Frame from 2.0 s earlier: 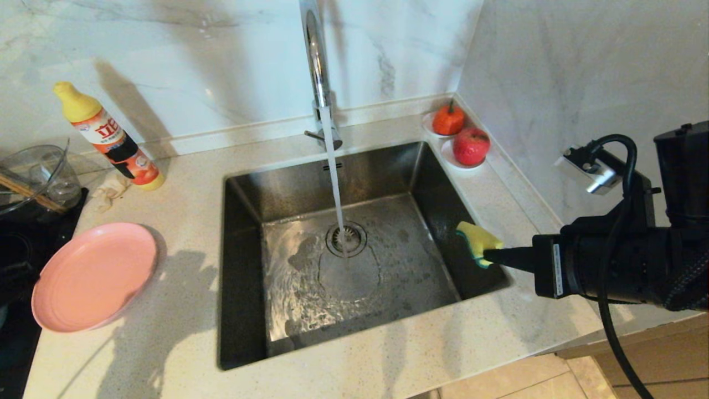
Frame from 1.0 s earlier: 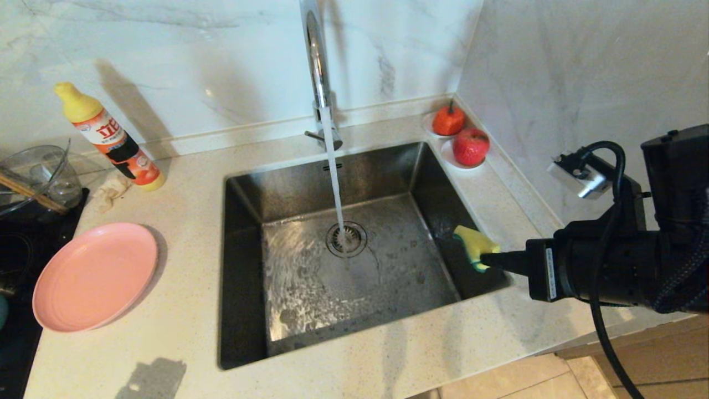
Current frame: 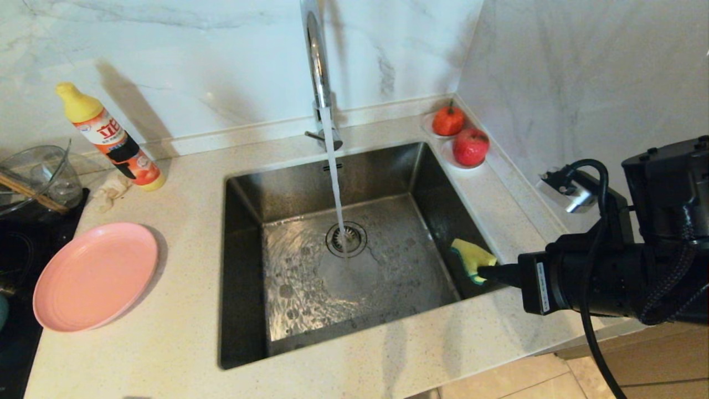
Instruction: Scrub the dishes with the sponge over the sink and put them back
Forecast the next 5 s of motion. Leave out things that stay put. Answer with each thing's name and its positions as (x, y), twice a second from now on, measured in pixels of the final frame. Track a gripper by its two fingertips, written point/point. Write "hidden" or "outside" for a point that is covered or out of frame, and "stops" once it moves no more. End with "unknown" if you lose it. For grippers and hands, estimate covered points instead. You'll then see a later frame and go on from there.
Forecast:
yellow and green sponge: (473, 259) (495, 262) (520, 277) (535, 305) (545, 324) (549, 316) (529, 286) (525, 274) (524, 269) (525, 269) (524, 262)
robot's right gripper: (481, 269)/(482, 269) (502, 272)/(503, 272) (533, 291)/(534, 291) (543, 325)/(544, 324) (557, 343)/(558, 342) (559, 340)/(560, 339) (534, 307)/(535, 306) (530, 298)/(530, 297) (539, 291)/(540, 291) stops

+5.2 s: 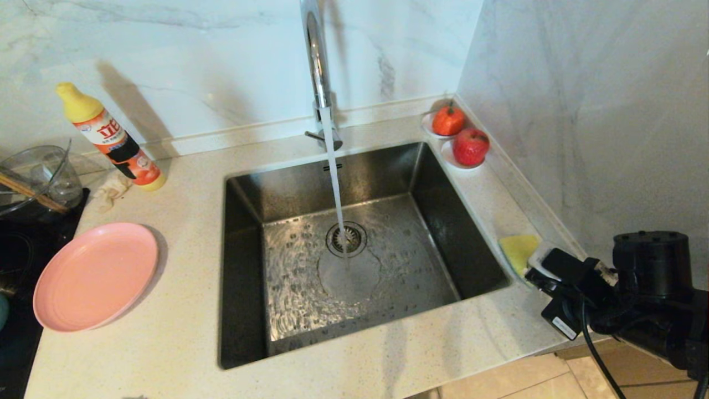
robot's right gripper: (537, 282)/(538, 281) (542, 282)/(543, 282) (538, 288)/(552, 273) (529, 288)/(560, 257) (516, 274)/(557, 241) (576, 275)/(579, 273) (648, 359)/(649, 358) outside outside outside outside

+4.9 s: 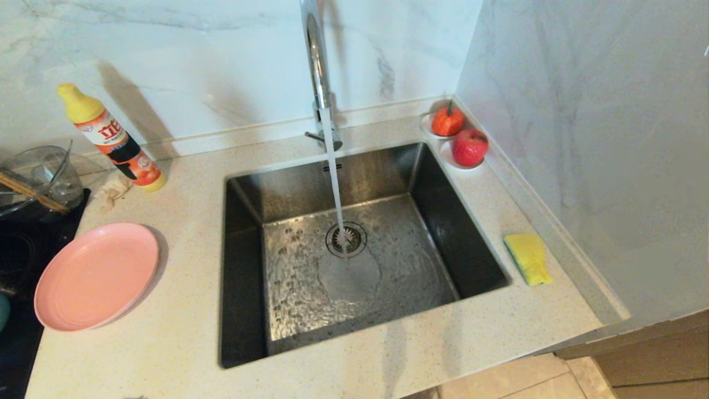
robot's left gripper: outside outside outside outside outside outside (68, 133)/(69, 133) (239, 144)/(240, 144) (281, 176)/(281, 176) (289, 182)/(290, 181) (294, 176)/(294, 176)

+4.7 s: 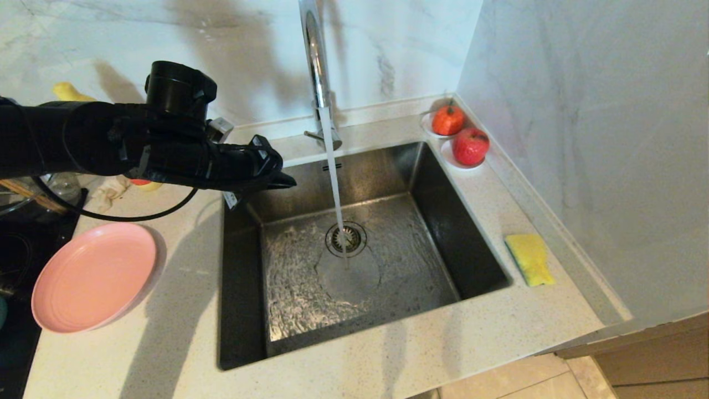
robot's left gripper: (291, 182)/(292, 181) (297, 177)/(297, 177) (301, 167)/(302, 166) (306, 161)/(306, 161) (310, 154)/(311, 154) (311, 148)/(312, 147) (307, 138)/(308, 138) (308, 142)/(308, 141) (301, 151)/(301, 151) (304, 142)/(305, 141) (315, 140)/(315, 139)

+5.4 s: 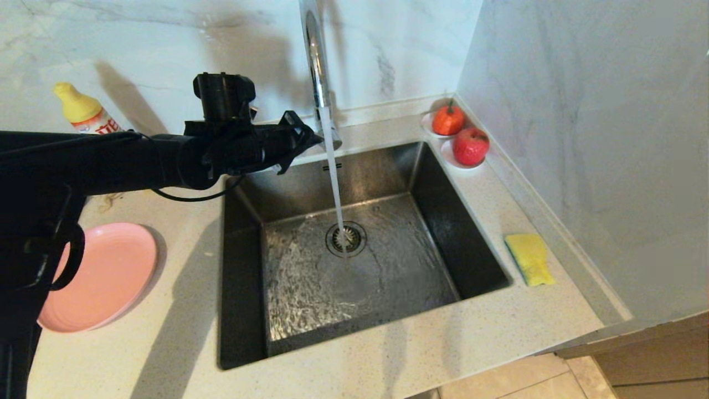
robot's left gripper: (317, 139)/(317, 138) (317, 136)/(317, 136) (311, 132)/(311, 131) (302, 129)/(303, 128) (287, 129)/(288, 128) (217, 113)/(218, 113) (53, 122)/(54, 122) outside outside outside outside

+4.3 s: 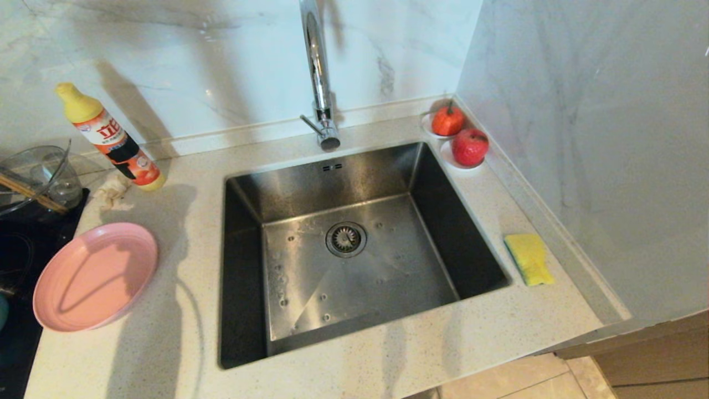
robot's left gripper: outside outside outside outside outside outside outside/(1, 282) outside/(5, 266) outside/(16, 280) outside/(22, 288) outside/(12, 300)

